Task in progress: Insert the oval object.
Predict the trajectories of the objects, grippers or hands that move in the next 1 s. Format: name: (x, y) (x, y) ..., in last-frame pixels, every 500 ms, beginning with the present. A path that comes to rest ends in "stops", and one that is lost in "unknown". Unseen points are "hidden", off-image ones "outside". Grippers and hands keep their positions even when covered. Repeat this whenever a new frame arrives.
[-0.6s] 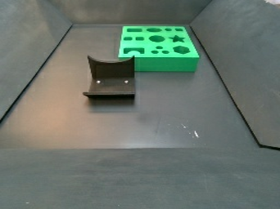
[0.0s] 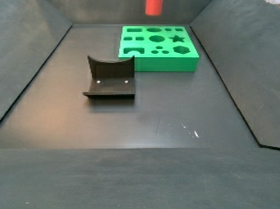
red oval peg: (154, 7) (155, 14) (155, 17)

